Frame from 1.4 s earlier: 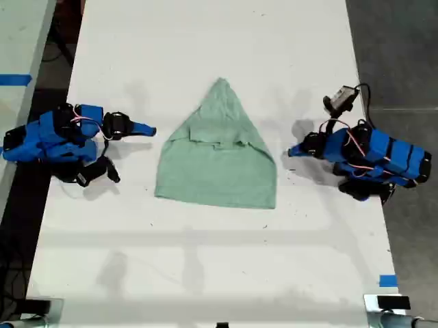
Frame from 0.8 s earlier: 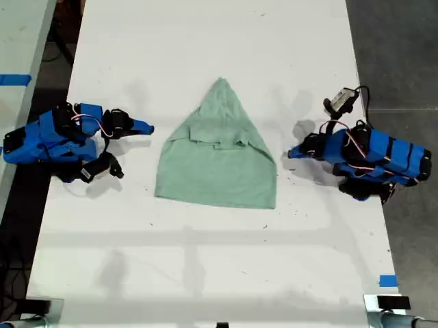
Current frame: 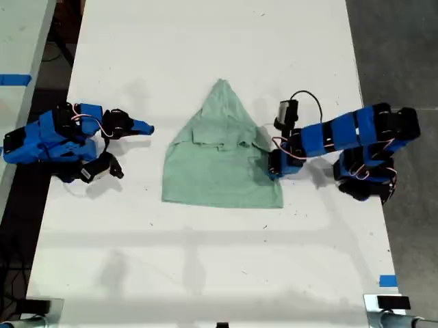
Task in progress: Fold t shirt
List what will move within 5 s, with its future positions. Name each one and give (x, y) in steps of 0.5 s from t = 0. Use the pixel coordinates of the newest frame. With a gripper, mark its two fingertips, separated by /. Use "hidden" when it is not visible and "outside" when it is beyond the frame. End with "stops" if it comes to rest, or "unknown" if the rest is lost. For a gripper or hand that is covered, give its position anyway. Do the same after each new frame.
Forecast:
green t-shirt: (222, 156) (216, 156) (212, 156) stops
robot's right gripper: (273, 174)/(274, 174) (232, 164)/(233, 164) (219, 166)/(228, 165) (284, 152)/(285, 152) (288, 153)/(289, 154) stops

